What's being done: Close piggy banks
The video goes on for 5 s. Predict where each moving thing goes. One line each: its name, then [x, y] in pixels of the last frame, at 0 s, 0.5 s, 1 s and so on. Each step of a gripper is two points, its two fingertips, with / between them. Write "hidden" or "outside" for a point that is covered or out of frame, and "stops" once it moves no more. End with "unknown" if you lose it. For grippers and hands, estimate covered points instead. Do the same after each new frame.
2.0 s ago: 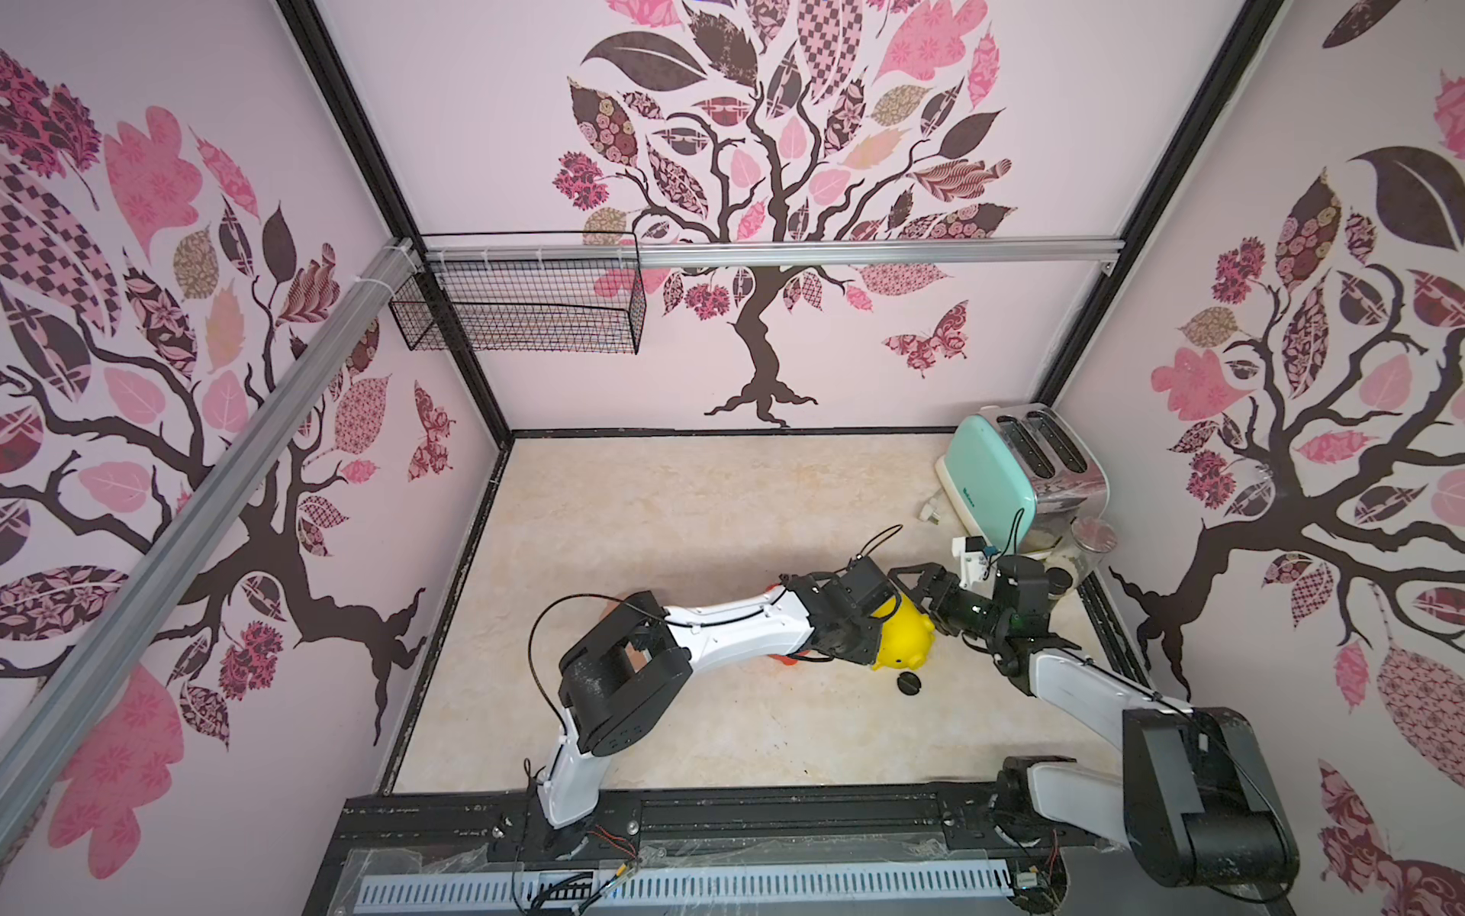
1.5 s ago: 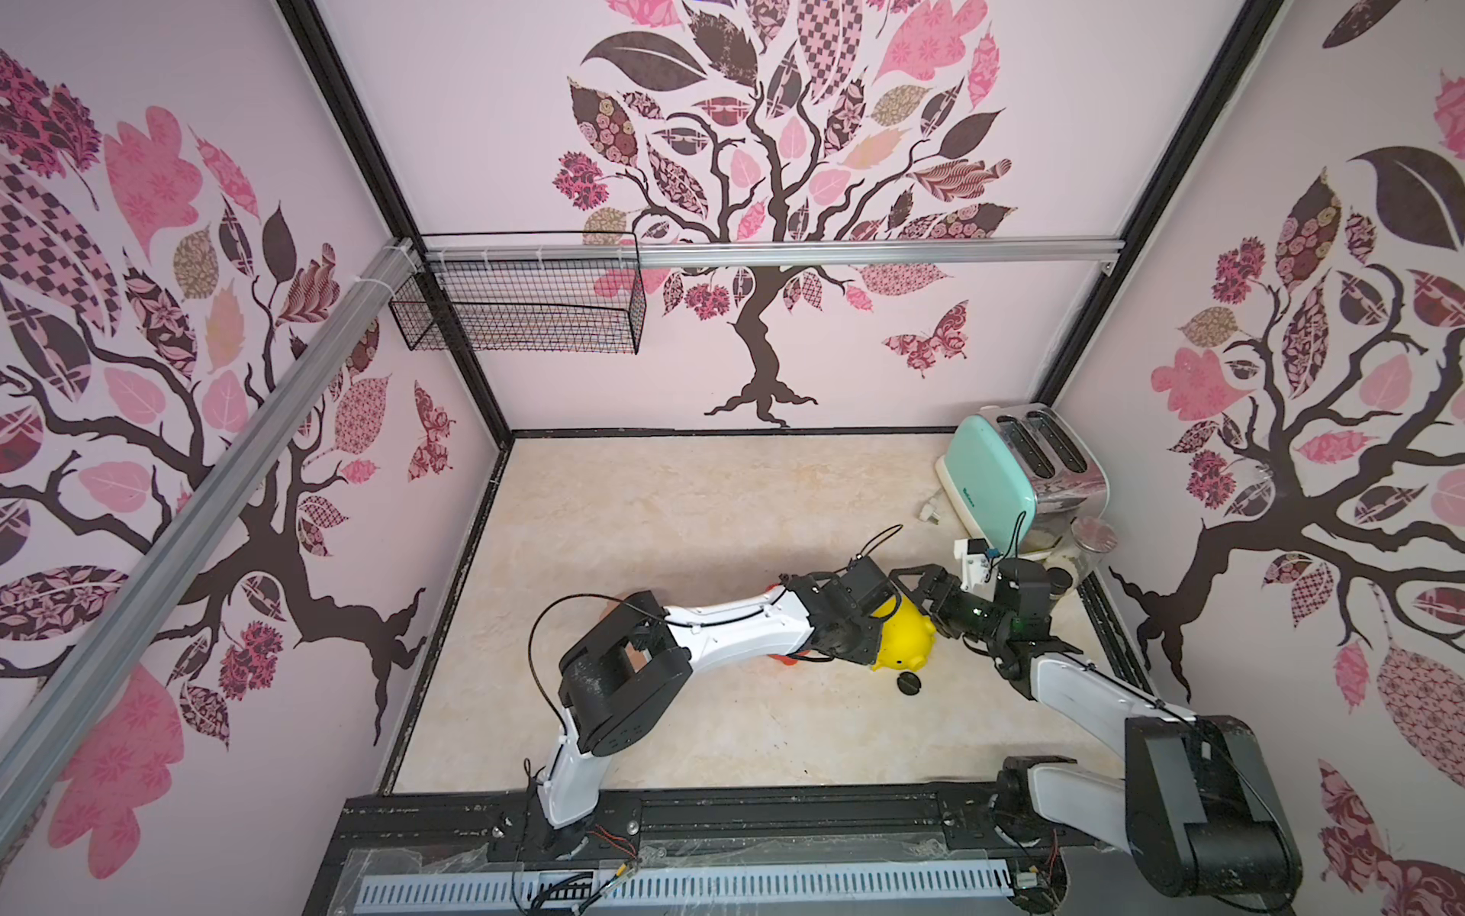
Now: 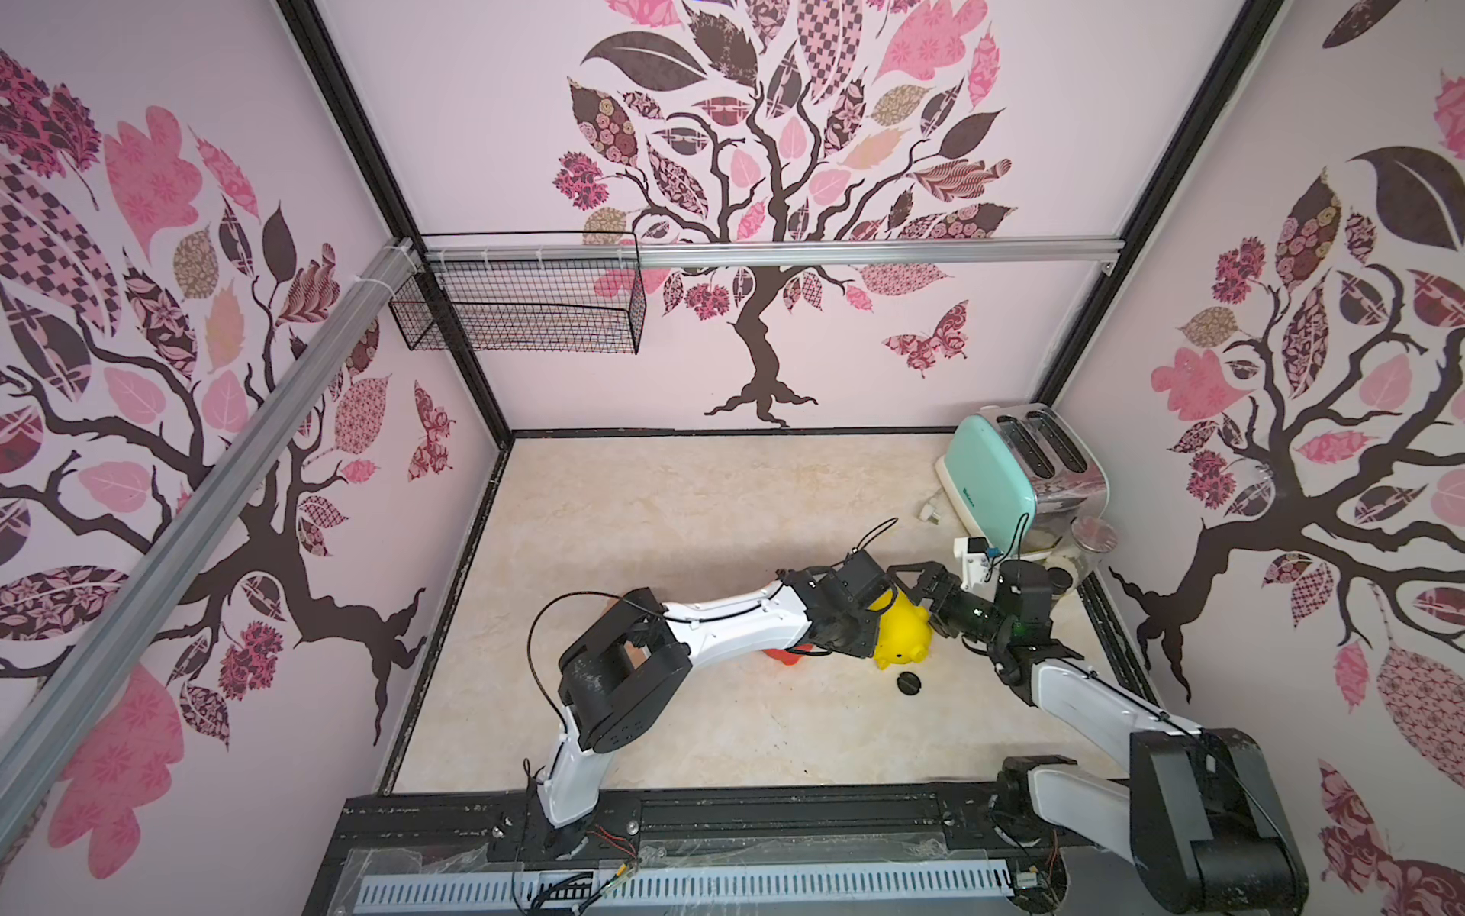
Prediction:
robot's left gripper: [851, 637]/[866, 640] [852, 634]/[867, 637] [848, 629]/[863, 632] [847, 626]/[862, 629] [845, 624]/[860, 627] [846, 620]/[862, 623] [849, 615]/[864, 618] [848, 610]/[863, 614] [842, 603]/[858, 606] [831, 579]/[848, 582] [816, 518]/[833, 520]
robot's right gripper: [888, 570]/[906, 594] [889, 568]/[905, 592] [887, 564]/[902, 589] [878, 561]/[893, 586] [868, 562]/[884, 586] [857, 564]/[876, 589] [854, 564]/[874, 588] [855, 547]/[877, 569] [875, 544]/[907, 560] [906, 569]/[951, 586] [918, 608]/[968, 624]

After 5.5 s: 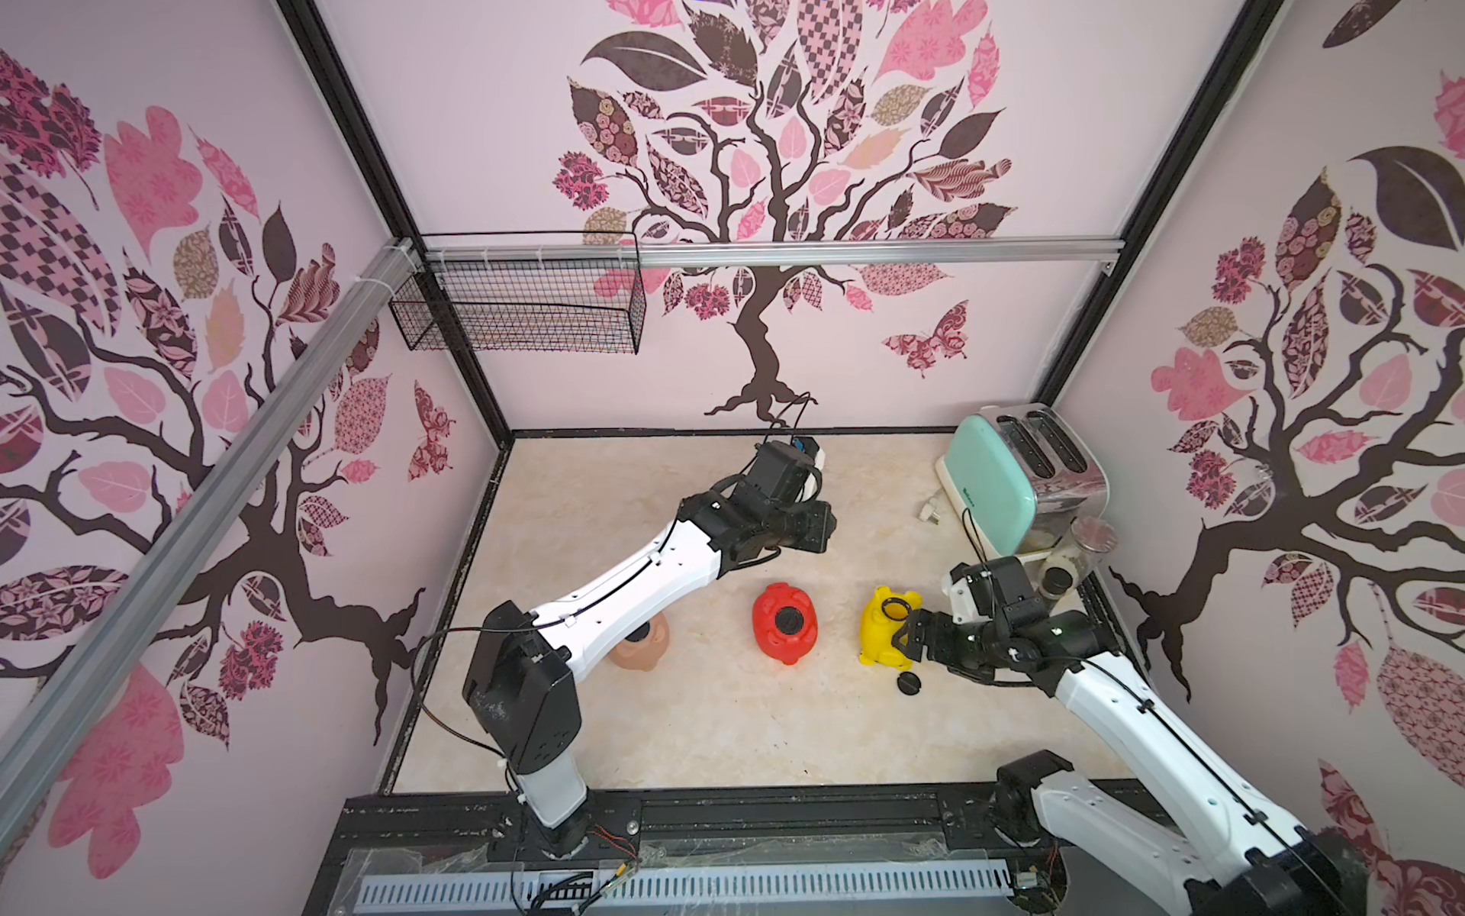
robot's left gripper: [817, 521]/[834, 524] [804, 525]/[820, 527] [803, 525]/[820, 527] [802, 524]/[818, 526] [802, 524]/[819, 526] [802, 530]/[819, 532] [855, 634]/[873, 644] [867, 666]/[885, 675] [861, 659]/[887, 672] [853, 643]/[879, 654] [846, 628]/[872, 637]
robot's right gripper: [892, 641]/[939, 659] [865, 661]/[910, 675] [843, 661]/[884, 675] [830, 645]/[868, 661] [841, 627]/[886, 631] [890, 563]/[950, 561] [881, 545]/[934, 555] [865, 549]/[911, 559] [858, 555]/[904, 562] [867, 557]/[912, 564] [884, 569]/[930, 579]

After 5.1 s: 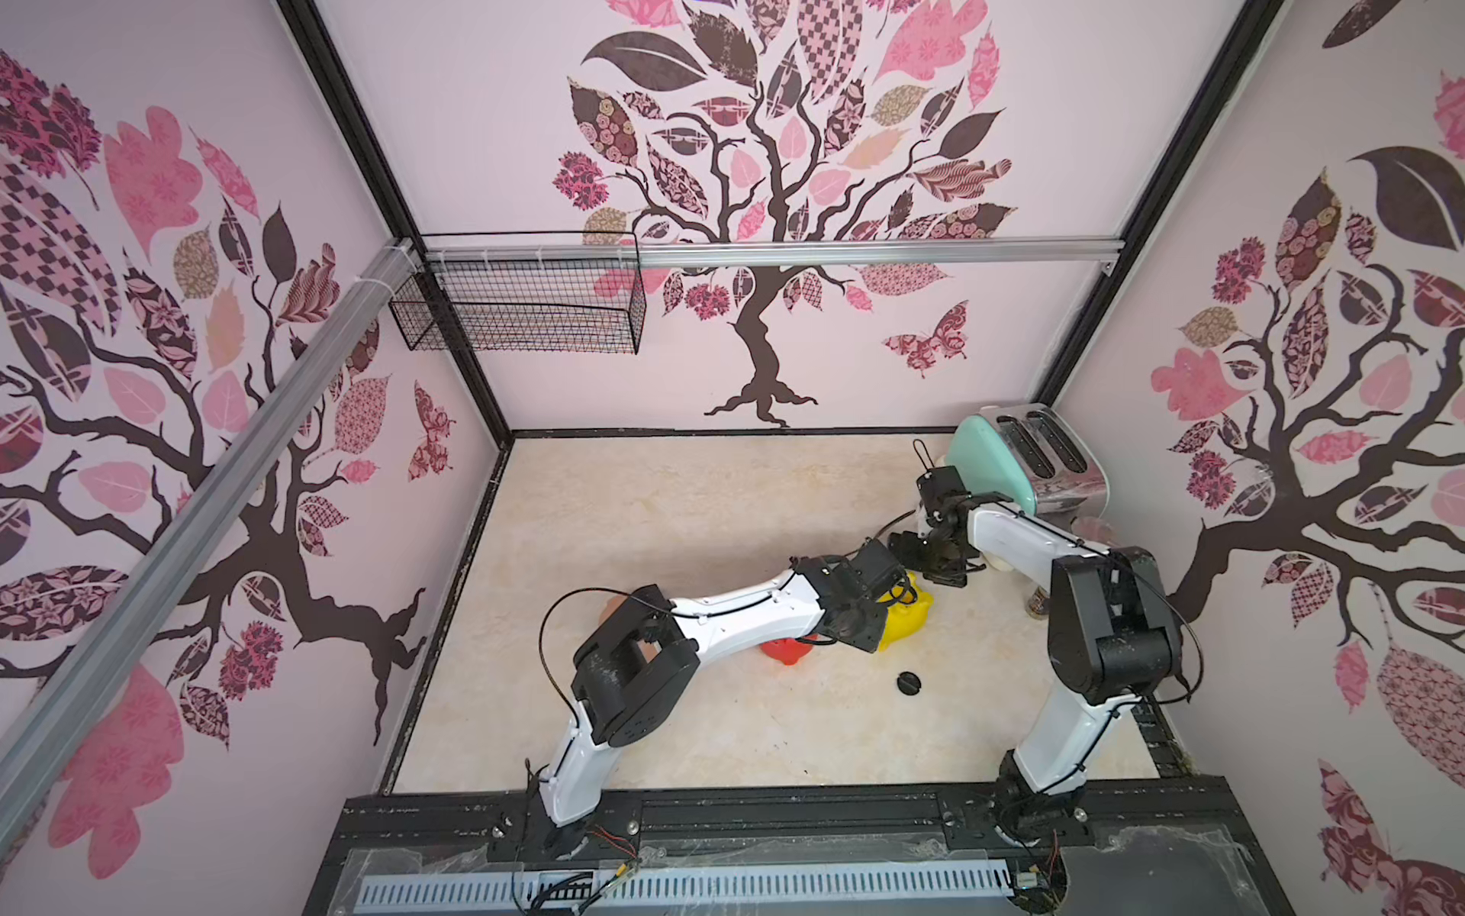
robot's left gripper: [846, 624]/[872, 633] [841, 611]/[866, 620] [839, 604]/[864, 613] [845, 594]/[870, 602] [856, 579]/[881, 588] [850, 576]/[875, 585] [843, 582]/[869, 592] [851, 608]/[876, 618] [843, 609]/[866, 619] [837, 588]/[860, 598] [831, 583]/[855, 593]
robot's right gripper: [887, 569]/[933, 579] [902, 570]/[947, 583] [912, 574]/[957, 589] [924, 585]/[971, 604] [931, 588]/[978, 610] [947, 576]/[994, 601] [952, 609]/[998, 637] [945, 616]/[988, 644] [934, 617]/[975, 646] stops

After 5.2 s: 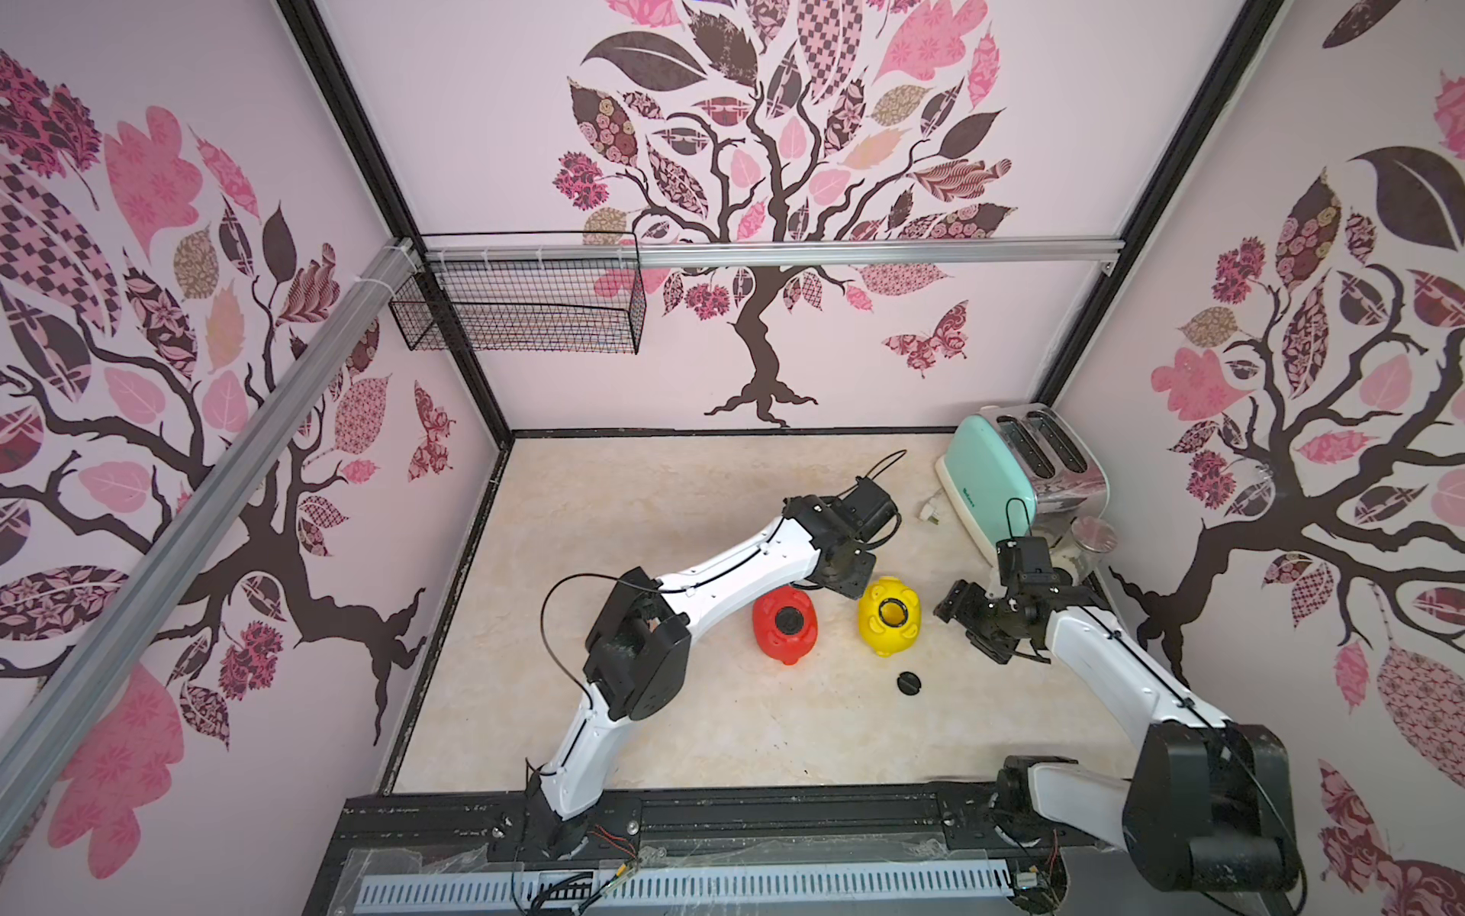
black round plug: [909, 682] [909, 682] [909, 682] [909, 682] [910, 682] [917, 677] [935, 670] [942, 667] [944, 663] [945, 660] [951, 647]
robot's left gripper: [828, 571]/[853, 581] [795, 551]/[823, 561] [769, 554]/[798, 564] [769, 563]/[798, 572] [772, 563]/[801, 572] [773, 564]/[801, 573] [772, 568]/[800, 578] [769, 573]/[797, 583] [762, 573]/[790, 583] [765, 580]/[793, 591] [771, 583]/[798, 594]
robot's right gripper: [936, 610]/[971, 639] [930, 639]/[951, 660] [909, 656]/[920, 673] [904, 662]/[914, 678] [903, 670]/[911, 683] [910, 666]/[920, 679] [928, 662]/[941, 675] [937, 665]/[944, 673] [940, 659]/[946, 665] stops

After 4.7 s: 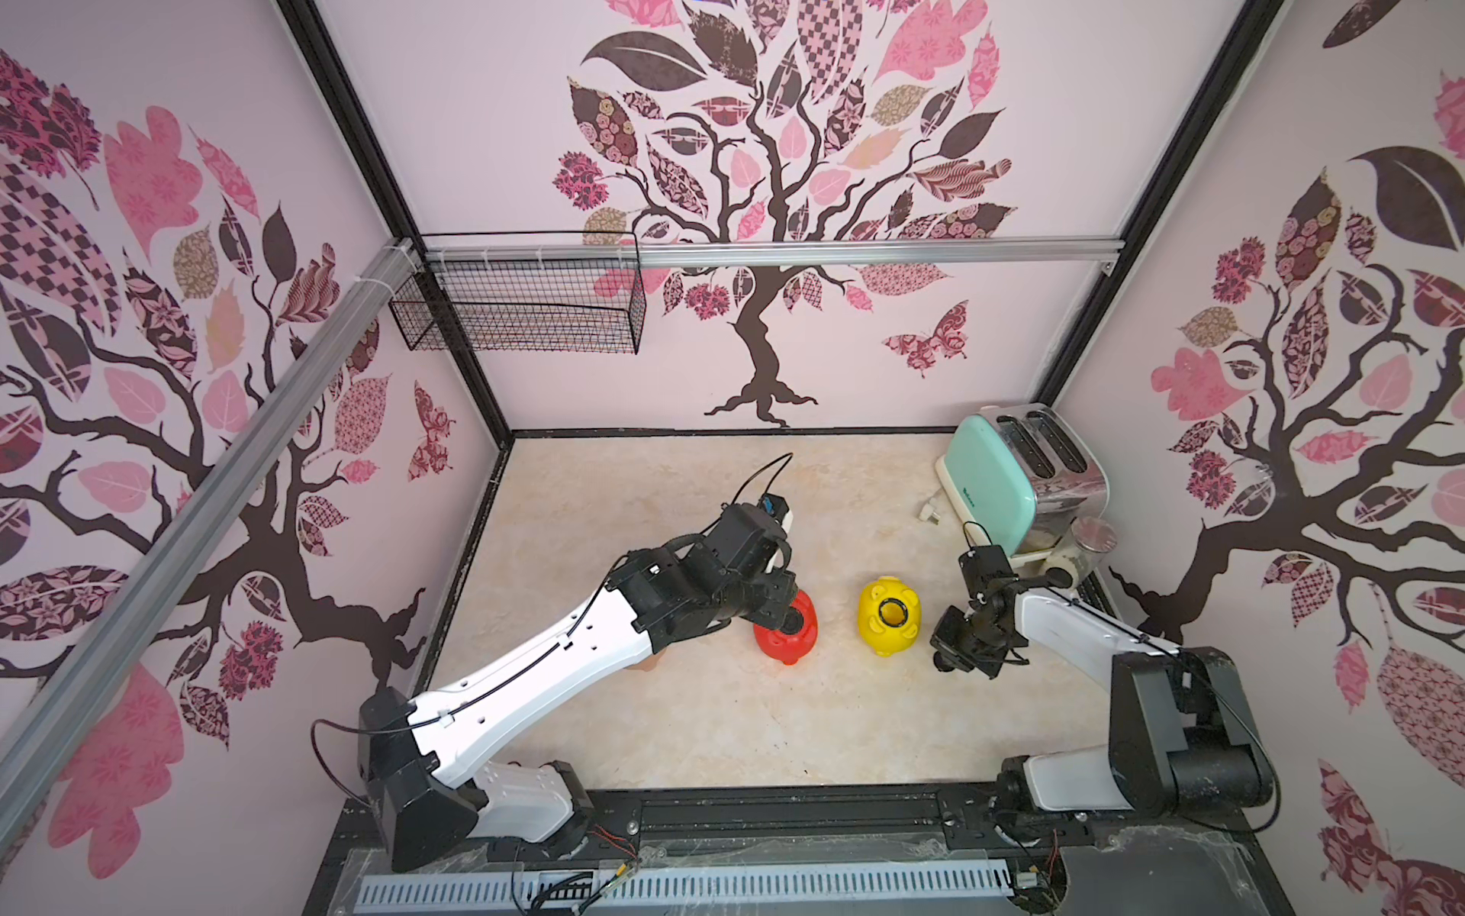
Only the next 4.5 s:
black round plug: [943, 660] [956, 639] [971, 598] [949, 588] [927, 584] [915, 589] [909, 597] [902, 603] [894, 609] [890, 611]
robot's left gripper: [768, 582]/[795, 593] [771, 584]/[799, 594] [777, 588]/[803, 599] [801, 554]/[826, 566] [814, 563]/[837, 578] [811, 578]/[832, 593] stops
robot's right gripper: [946, 661]/[947, 662] [959, 651]/[960, 652] [973, 595]/[974, 596] [955, 576]/[956, 577] [925, 584]/[926, 584] [917, 591]/[918, 591] [908, 596]/[909, 595] [900, 602]/[900, 602] stops

